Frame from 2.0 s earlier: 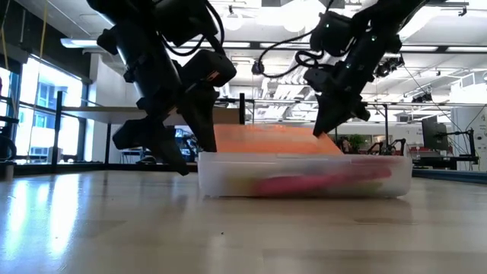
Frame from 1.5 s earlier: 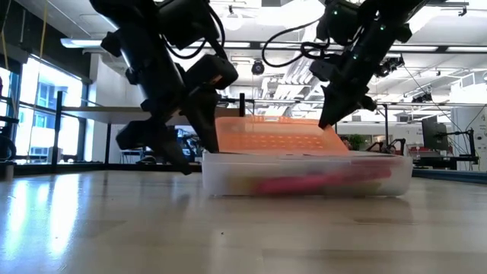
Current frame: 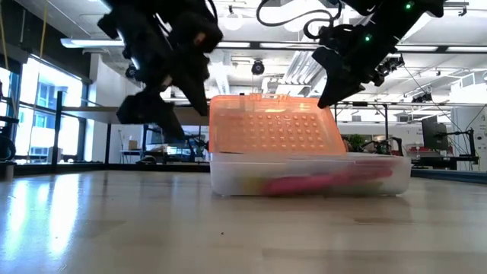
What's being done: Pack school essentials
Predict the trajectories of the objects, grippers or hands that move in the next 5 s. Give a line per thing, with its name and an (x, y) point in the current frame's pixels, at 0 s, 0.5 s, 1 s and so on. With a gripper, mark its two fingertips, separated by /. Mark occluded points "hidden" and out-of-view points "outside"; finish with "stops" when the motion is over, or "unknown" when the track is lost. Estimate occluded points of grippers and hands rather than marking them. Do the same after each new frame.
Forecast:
robot's left gripper: (186, 136)/(206, 115) (181, 102)/(195, 81) (196, 99)/(209, 80) (214, 99)/(224, 79) (218, 102)/(226, 81) (220, 110)/(228, 89) (221, 108)/(227, 93) (221, 108)/(226, 94) stops
robot's right gripper: (320, 106)/(321, 106) (320, 99)/(321, 99) (321, 96)/(322, 96) (320, 98)/(321, 98) (320, 98)/(321, 98) (319, 99)/(320, 99) (316, 98)/(319, 99) (311, 77)/(319, 81) (346, 53)/(348, 71) (392, 64)/(400, 98) (343, 153)/(358, 173)

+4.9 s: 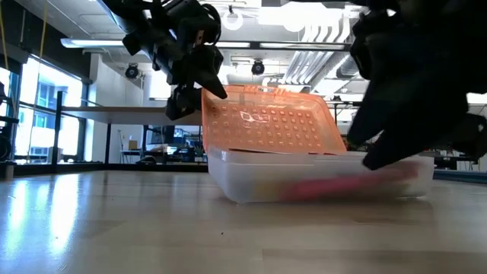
translucent pencil box with orange lid: (302, 150) (297, 147) (291, 144) (281, 138) (272, 135) (264, 136) (263, 138) (263, 137) (265, 144) (268, 154) (270, 161)
robot's left gripper: (219, 109)/(224, 96) (218, 109)/(222, 96) (219, 109)/(223, 91) (218, 106)/(221, 82) (211, 95)/(214, 71) (204, 100)/(208, 82) (206, 103)/(210, 86) (211, 88)/(214, 68) (208, 89)/(209, 68) (204, 85)/(204, 61) (198, 92)/(202, 73)
robot's right gripper: (353, 144)/(367, 166) (315, 160)/(330, 177) (309, 160)/(325, 177) (296, 162)/(312, 178) (292, 162)/(309, 177) (285, 160)/(302, 175) (283, 158)/(301, 174) (283, 158)/(300, 173) (282, 157)/(299, 172) (281, 155)/(298, 171) (298, 111)/(314, 133)

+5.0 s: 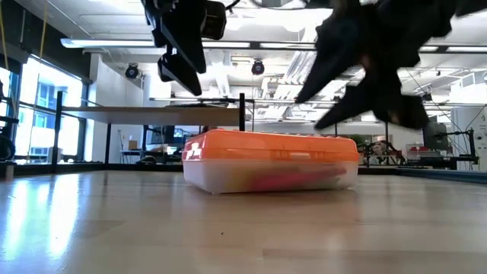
robot's left gripper: (198, 92)/(202, 73) (176, 98)/(185, 84) (149, 139)/(162, 134) (164, 164)/(184, 161) (172, 162)/(190, 161) (175, 162)/(191, 161) (168, 161)/(182, 159) (175, 110)/(188, 100) (233, 33)/(236, 25) (235, 42)/(235, 42) (231, 94)/(231, 94)
robot's right gripper: (298, 111)/(314, 133) (324, 85)/(337, 96) (338, 132)/(351, 135) (338, 158)/(349, 161) (348, 159)/(361, 163) (359, 159)/(375, 164) (368, 151)/(383, 155) (326, 90)/(337, 97) (303, 66)/(303, 66) (304, 93)/(304, 93) (317, 107)/(317, 107)

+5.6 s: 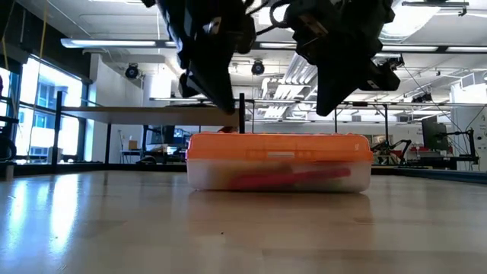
translucent pencil box with orange lid: (279, 162) (278, 162) (276, 163) (278, 163) (272, 162) (269, 162) stops
robot's left gripper: (230, 110)/(230, 110) (227, 131)/(227, 131) (227, 133)/(227, 133) (228, 145)/(228, 145) (225, 132)/(225, 132) (216, 91)/(216, 91) (153, 112)/(153, 112) (153, 145)/(153, 145) (168, 148)/(168, 148) (182, 146)/(182, 146) (187, 146)/(187, 146)
robot's right gripper: (322, 116)/(322, 116) (328, 132)/(328, 132) (330, 146)/(330, 146) (334, 150)/(334, 150) (328, 136)/(328, 136) (316, 107)/(316, 107) (309, 118)/(309, 118) (297, 142)/(297, 142) (302, 146)/(302, 146) (307, 147)/(307, 147) (310, 147)/(310, 147)

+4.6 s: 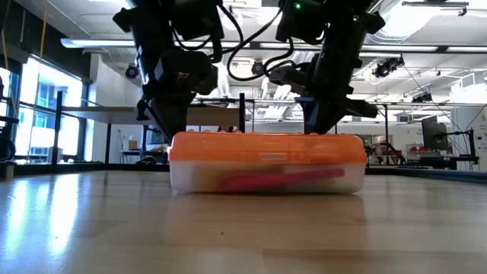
robot's left gripper: (184, 146)/(184, 146) (187, 146)/(187, 146) (181, 106)/(181, 106) (182, 36)/(182, 36) (146, 36)/(146, 36) (113, 26)/(113, 26) (115, 35)/(115, 35) (122, 58)/(122, 58) stops
robot's right gripper: (308, 147)/(308, 147) (312, 148)/(312, 148) (308, 110)/(308, 110) (297, 49)/(297, 49) (300, 19)/(300, 19) (301, 6)/(301, 6) outside outside (390, 43)/(390, 43) (394, 39)/(394, 39) (392, 61)/(392, 61)

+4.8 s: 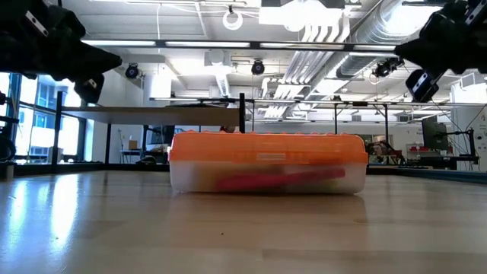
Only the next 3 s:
robot's right gripper: (396, 50)/(396, 50) (390, 61)/(390, 61) (389, 64)/(389, 64) stops

